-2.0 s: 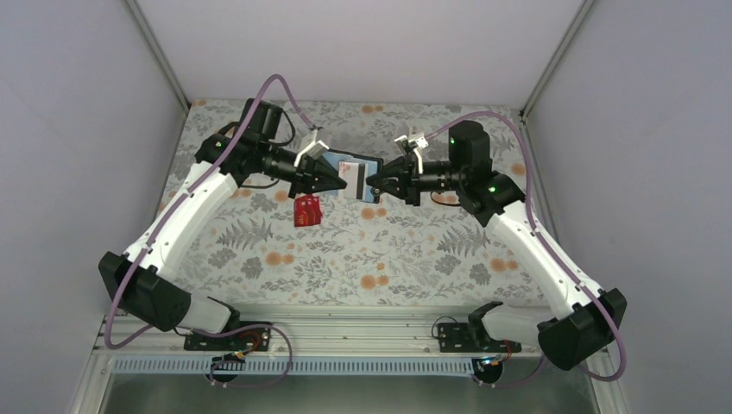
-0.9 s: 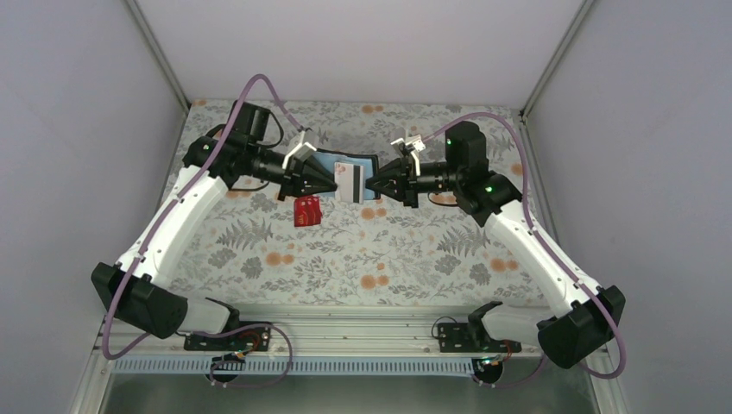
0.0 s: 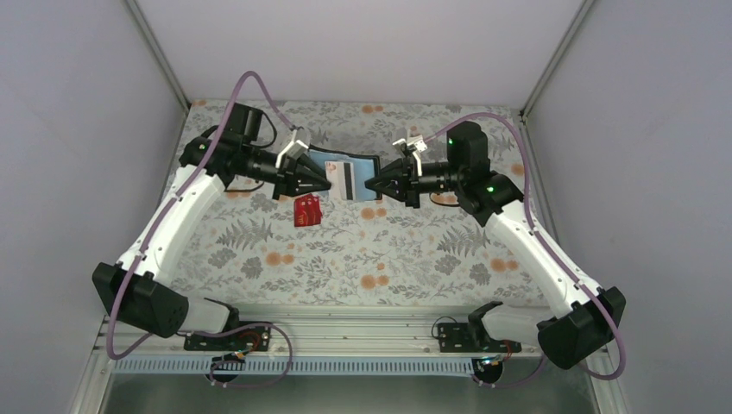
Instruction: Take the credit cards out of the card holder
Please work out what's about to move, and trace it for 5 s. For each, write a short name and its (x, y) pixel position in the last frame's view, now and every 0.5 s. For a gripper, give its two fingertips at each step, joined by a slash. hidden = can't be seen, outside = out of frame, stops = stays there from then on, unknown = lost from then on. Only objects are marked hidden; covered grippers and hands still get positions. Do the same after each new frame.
black card holder with blue sleeves: (345, 174) (345, 177) (372, 158) (372, 159) (369, 161) (358, 171) (344, 184) (353, 236) (376, 284) (379, 291) (380, 292)
pale card with black stripe: (341, 181) (344, 182) (291, 163) hidden hidden hidden (226, 207) stops
robot's left gripper: (331, 181)/(330, 184) (333, 184)/(333, 184) (286, 164)/(286, 164) (241, 191)/(241, 191) (233, 207)/(233, 207) (267, 188)/(284, 200) (287, 150)/(303, 169) (265, 154)/(289, 174) (263, 156)/(287, 175) (261, 156)/(286, 175) (255, 166)/(280, 184)
robot's right gripper: (366, 183)/(367, 182) (366, 184)/(367, 182) (387, 167)/(388, 166) (386, 170)/(387, 169) (386, 171)/(386, 170) (385, 174)/(385, 173) (370, 186)/(370, 185) (371, 239)/(376, 241) (410, 190)/(426, 194) (397, 197)/(416, 198) (366, 237)/(391, 232)

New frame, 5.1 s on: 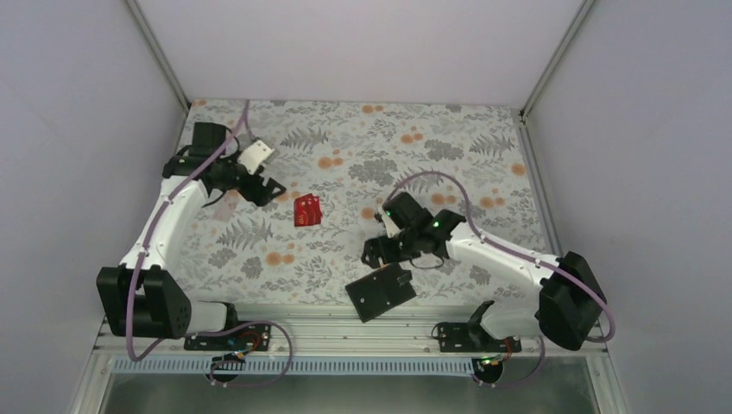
black card holder with blue sleeves: (380, 292) (381, 292) (378, 291) (374, 291) (389, 262) (372, 242) (367, 236) (369, 234) (365, 224) stops
robot's left gripper: (266, 171)/(286, 190) (350, 294)/(330, 322) (372, 284)/(354, 303) (364, 292)/(342, 311) (366, 288)/(366, 288) (360, 229)/(360, 229) (350, 226)/(350, 226) (360, 220)/(359, 220) (368, 186)/(368, 186) (355, 188)/(357, 189) (364, 224)/(366, 226)
robot's right gripper: (364, 258)/(392, 253) (387, 275)/(414, 276) (384, 274)/(406, 277) (385, 276)/(403, 278) (385, 262)/(404, 266) (410, 195)/(434, 202) (407, 210)/(429, 216) (369, 227)/(393, 225) (380, 197)/(409, 191) (385, 226)/(408, 229) (371, 228)/(386, 233)

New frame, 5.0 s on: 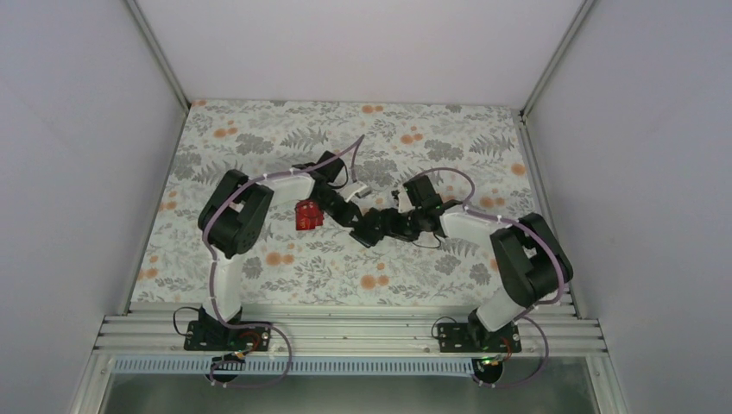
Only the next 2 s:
robot's left gripper: (364, 224)/(366, 226) (363, 219)/(367, 223) (210, 126)/(244, 131) (213, 186)/(248, 186) (232, 177)/(267, 183)
robot's right gripper: (371, 228)/(386, 233) (388, 189)/(410, 196) (485, 143)/(516, 156) (474, 187)/(506, 198) (455, 180)/(488, 182)

